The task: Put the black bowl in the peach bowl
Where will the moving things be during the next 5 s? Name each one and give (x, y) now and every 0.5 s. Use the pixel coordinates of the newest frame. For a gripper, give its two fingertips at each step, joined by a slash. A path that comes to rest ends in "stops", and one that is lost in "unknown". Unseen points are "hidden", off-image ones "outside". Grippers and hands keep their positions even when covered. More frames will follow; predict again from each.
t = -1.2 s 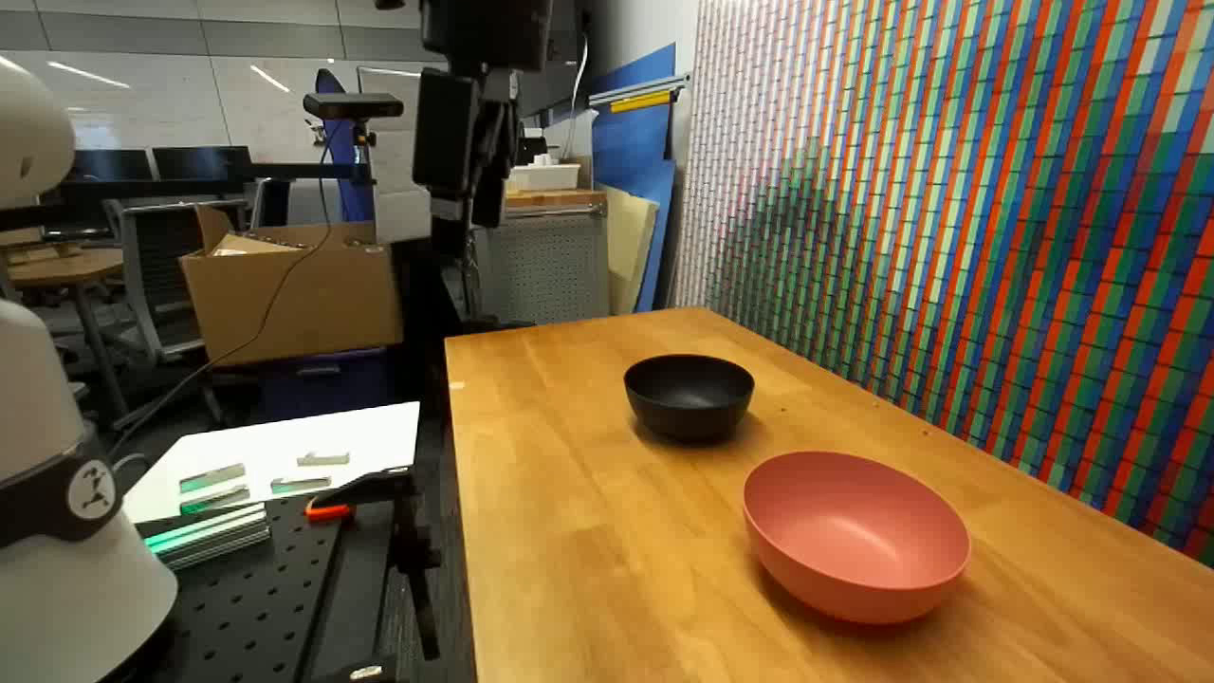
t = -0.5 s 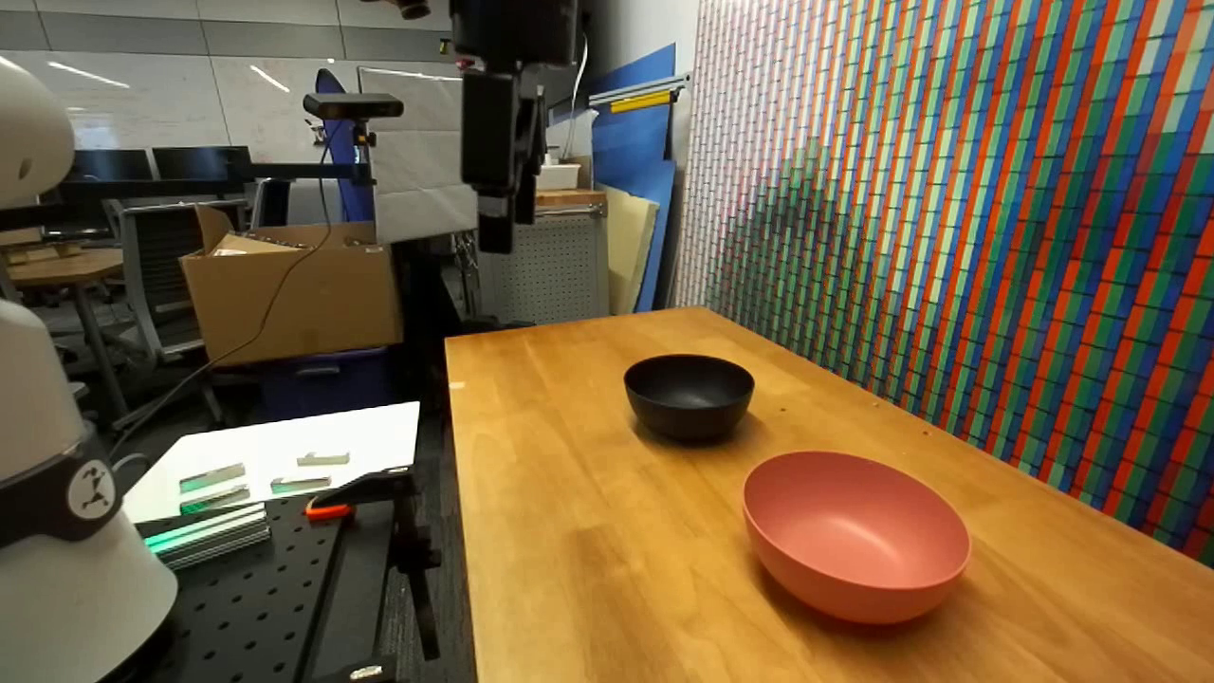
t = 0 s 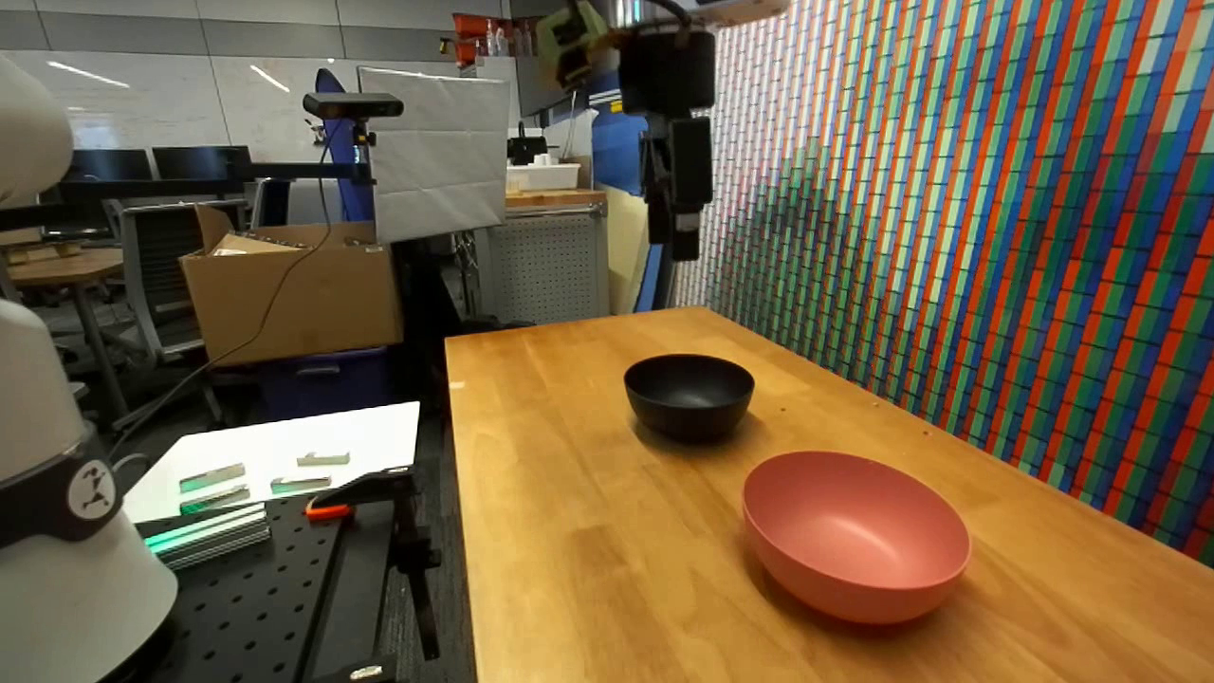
black bowl: (689, 398) (689, 398) (693, 398) (698, 397) (709, 395) (762, 381) (816, 368) (843, 374) (842, 402) (841, 431) (855, 501)
gripper: (685, 261)/(661, 246) (727, 350)/(693, 336) (721, 407)/(688, 388) (731, 441)/(708, 426) (733, 431)/(727, 427) (753, 414)/(749, 411) (827, 376)/(824, 374) (905, 349)/(902, 347) (876, 425)/(873, 421) (842, 459)/(841, 456) (869, 466)/(865, 458)

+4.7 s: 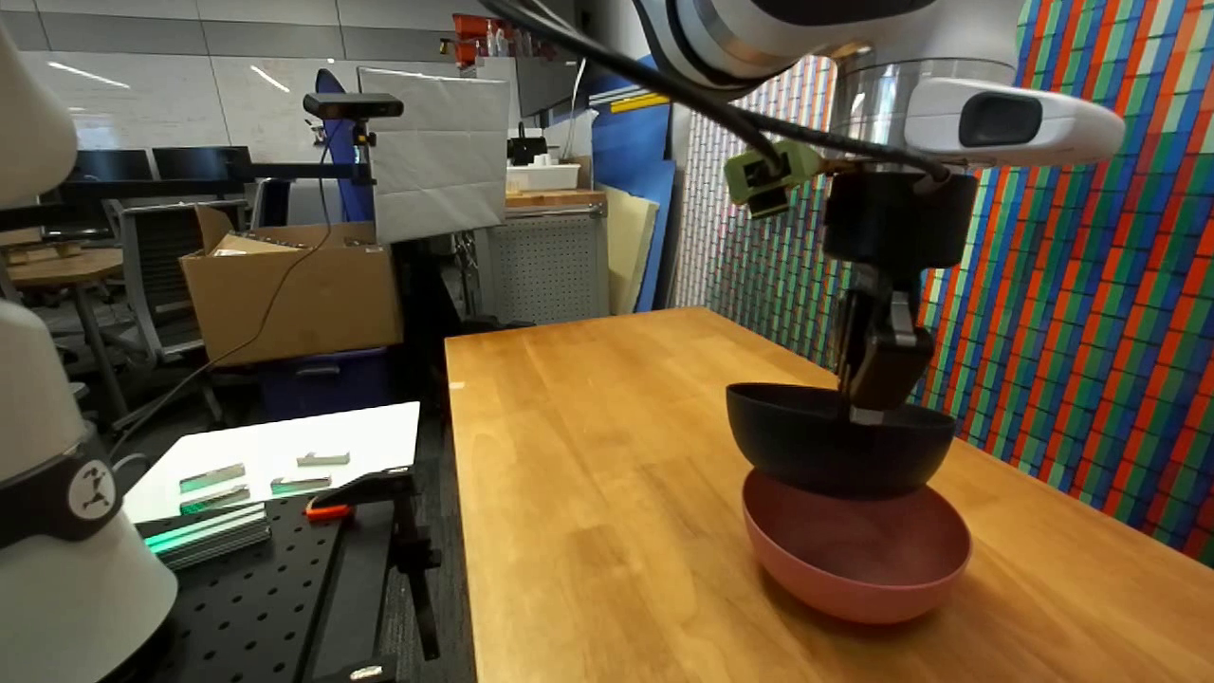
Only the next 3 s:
black bowl: (840, 440) (861, 526) stops
gripper: (856, 458)/(854, 454) (872, 473)/(862, 453) (879, 436)/(845, 394) (782, 300)/(742, 278) (751, 229)/(698, 219) (790, 189)/(726, 189) (791, 190)/(727, 191)

